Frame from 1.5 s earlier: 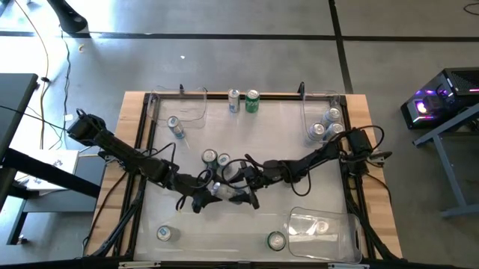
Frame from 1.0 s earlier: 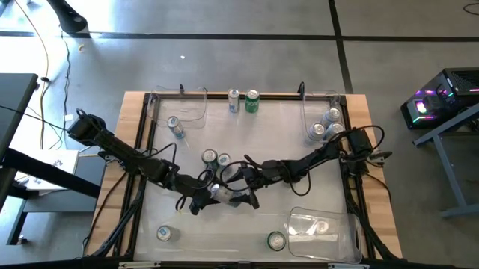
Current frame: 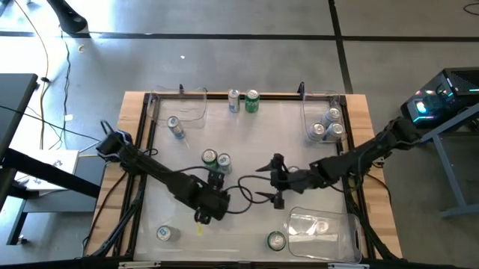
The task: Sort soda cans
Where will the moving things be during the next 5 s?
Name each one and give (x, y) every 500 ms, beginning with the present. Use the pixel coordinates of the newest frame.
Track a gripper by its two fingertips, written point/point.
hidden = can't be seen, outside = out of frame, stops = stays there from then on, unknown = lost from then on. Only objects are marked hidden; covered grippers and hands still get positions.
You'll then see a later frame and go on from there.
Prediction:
silver soda can: hidden hidden hidden (227, 201) (230, 203) (232, 205) (232, 204) (232, 204) (232, 204) (233, 204) (248, 189)
robot's left gripper: (222, 187)/(218, 203) (227, 188)/(222, 207) (225, 183)/(223, 204) (200, 185)/(205, 205) (212, 195)/(219, 212) (221, 205)/(226, 224) (220, 201)/(226, 219) (221, 200)/(227, 219) (221, 201)/(227, 219) (222, 198)/(228, 217) (220, 202)/(227, 220)
robot's right gripper: (255, 192)/(256, 172) (261, 200)/(262, 179) (259, 197)/(261, 177) (245, 207)/(245, 186) (236, 213)/(235, 191) (238, 217)/(235, 196) (227, 218)/(226, 197) (227, 215)/(228, 195) (229, 215)/(229, 195) (229, 212)/(229, 196) (238, 198)/(240, 182)

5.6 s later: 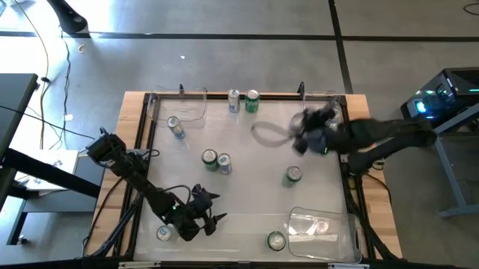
silver soda can: (299, 125) (317, 111) (318, 110) (318, 114) (318, 118) (317, 121) hidden (317, 121) stops
robot's left gripper: (220, 196)/(227, 214) (220, 196)/(227, 214) (221, 193)/(228, 210) (221, 194)/(228, 211) (221, 195)/(228, 212) (221, 195)/(228, 212) (221, 194)/(229, 210) (229, 175)/(238, 190) (246, 166)/(252, 184) (250, 170)/(253, 190) (239, 156)/(244, 177)
robot's right gripper: (292, 125)/(302, 113) (314, 103)/(327, 97) (312, 105)/(324, 100) (309, 113)/(321, 108) (310, 117)/(322, 111) (309, 113)/(323, 107) (297, 114)/(309, 104) (278, 166)/(278, 149) (276, 170)/(273, 151) (286, 171)/(290, 151) (290, 178)/(296, 161)

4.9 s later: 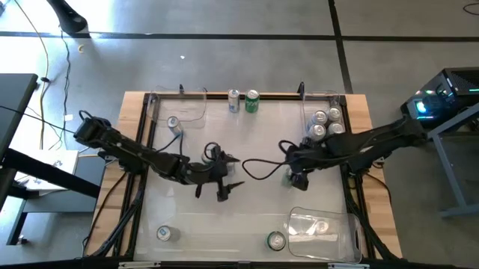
robot's left gripper: (241, 161)/(244, 181) (236, 147)/(241, 168) (235, 149)/(240, 170) (234, 154)/(238, 175) stops
robot's right gripper: (290, 176)/(295, 159) (289, 176)/(297, 159) (289, 182)/(296, 165) (283, 173)/(295, 162) (293, 178)/(292, 160) (293, 181)/(287, 164) (295, 182)/(289, 166) (286, 174)/(294, 161) (285, 170)/(289, 155) stops

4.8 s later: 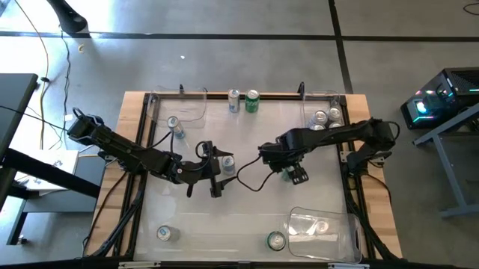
green soda can: (290, 172) (290, 172) (289, 168) (280, 159) (280, 154) (282, 153) (275, 159) (268, 161) stops
robot's left gripper: (233, 155)/(238, 176) (233, 155)/(237, 176) (234, 155)/(238, 176) (234, 155)/(238, 176) (233, 155)/(238, 176) (234, 155)/(238, 176) (234, 155)/(238, 176) (242, 162)/(243, 184) (246, 162)/(247, 184) (259, 156)/(256, 177) (260, 142)/(259, 159)
robot's right gripper: (293, 172)/(287, 157) (297, 176)/(292, 161) (288, 171)/(297, 159) (284, 162)/(293, 151) (289, 165)/(292, 150) (288, 163)/(296, 152) (283, 174)/(291, 162) (284, 178)/(291, 166) (275, 182)/(278, 166) (284, 172)/(292, 158) (291, 185)/(300, 171)

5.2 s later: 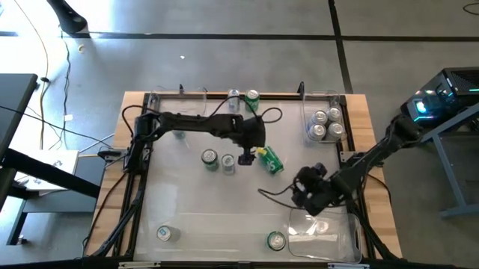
green soda can: (270, 160) (271, 161) (271, 161) (272, 161) (272, 162) (275, 164) (276, 167) (276, 168) (282, 171) (281, 163) (275, 157)
robot's left gripper: (257, 141)/(255, 158) (262, 148)/(258, 164) (269, 153)/(265, 169) (268, 155)/(265, 171) (263, 147)/(259, 164) (275, 156)/(267, 171) (272, 159)/(264, 172) (271, 161)/(266, 174) (280, 165)/(275, 178) (282, 151)/(279, 165) (274, 149)/(271, 164)
robot's right gripper: (290, 186)/(299, 175) (276, 173)/(287, 165) (276, 172)/(285, 163) (275, 173)/(285, 164) (276, 175)/(286, 165) (277, 178)/(284, 167) (275, 179)/(281, 167) (281, 174)/(288, 161) (291, 174)/(298, 160) (294, 171)/(302, 154) (288, 168)/(293, 151)

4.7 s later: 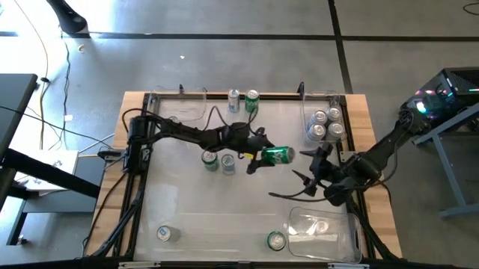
green soda can: (278, 155) (273, 158) (268, 159) stops
robot's left gripper: (277, 150)/(275, 165) (273, 152)/(269, 167) (268, 156)/(260, 168) (268, 156)/(259, 168) (268, 156)/(259, 168) (268, 154)/(260, 166) (267, 148)/(261, 161) (268, 155)/(261, 167) stops
robot's right gripper: (292, 169)/(299, 153) (287, 168)/(290, 150) (280, 167)/(277, 148) (274, 167)/(268, 150) (271, 167)/(267, 152) (271, 168)/(270, 152) stops

